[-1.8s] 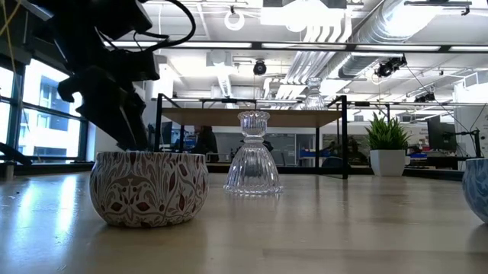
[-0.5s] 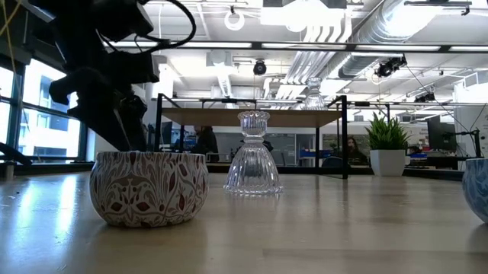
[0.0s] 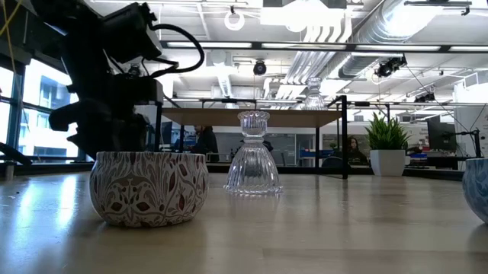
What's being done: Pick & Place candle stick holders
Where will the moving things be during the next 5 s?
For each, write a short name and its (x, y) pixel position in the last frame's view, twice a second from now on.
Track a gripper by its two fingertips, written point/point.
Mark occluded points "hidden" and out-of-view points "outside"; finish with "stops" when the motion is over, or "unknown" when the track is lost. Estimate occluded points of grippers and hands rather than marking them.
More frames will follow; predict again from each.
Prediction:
small brownish round candle holder: hidden hidden hidden hidden hidden hidden hidden (137, 153) (160, 95) (178, 65) (193, 45)
robot's left gripper: (144, 173)/(124, 179) (144, 172)/(123, 180) (144, 172)/(123, 179) (155, 167)/(138, 173) (154, 168)/(135, 174) (151, 179)/(132, 187) (150, 180)/(135, 187) (149, 169)/(137, 173) (172, 105)/(166, 105) (199, 33)/(201, 30) (201, 35)/(210, 27)

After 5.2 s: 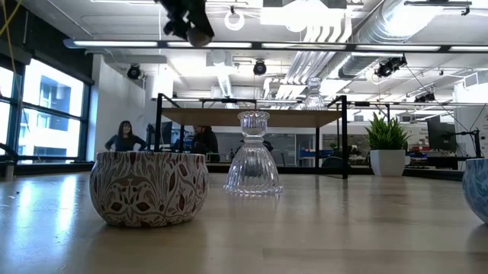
small brownish round candle holder: (199, 37) (207, 89) (196, 105) stops
robot's left gripper: (203, 49)/(213, 41) (208, 99)/(219, 94) (197, 114)/(208, 112) (194, 119)/(205, 118) (193, 120)/(207, 118) (199, 101)/(213, 97) (207, 40)/(212, 11) outside (111, 13)/outside (31, 80)/outside outside

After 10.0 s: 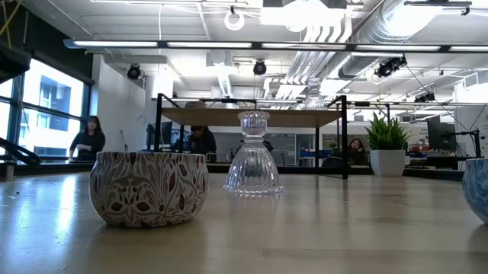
ribbed clear glass candlestick holder: hidden hidden hidden hidden (30, 17) (102, 5) (132, 2) (147, 2) (147, 2) hidden hidden
robot's left gripper: outside outside outside outside (29, 18)/outside outside outside outside outside outside outside

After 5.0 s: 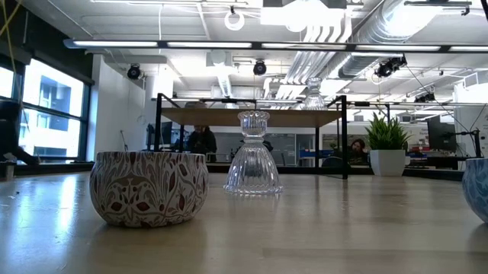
ribbed clear glass candlestick holder: hidden hidden hidden (213, 6) (236, 5) (261, 17) (264, 48) (259, 70) (256, 80) (252, 91) (253, 95)
robot's right gripper: outside outside outside outside/(194, 0) outside/(240, 3) (243, 14)/(260, 19) (256, 44)/(274, 45) (239, 76)/(257, 75) (241, 88)/(259, 85) (238, 109)/(254, 110) (238, 105)/(256, 106)

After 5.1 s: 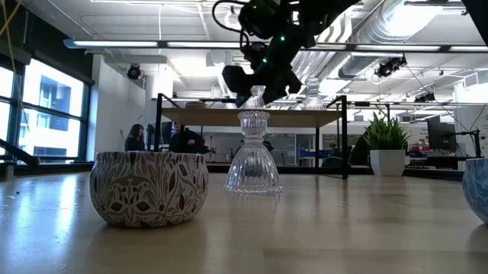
robot's right gripper: (239, 106)/(259, 106) (239, 105)/(260, 103) (245, 66)/(264, 68) outside/(291, 1) outside outside/(471, 61) outside/(486, 135) outside outside outside outside

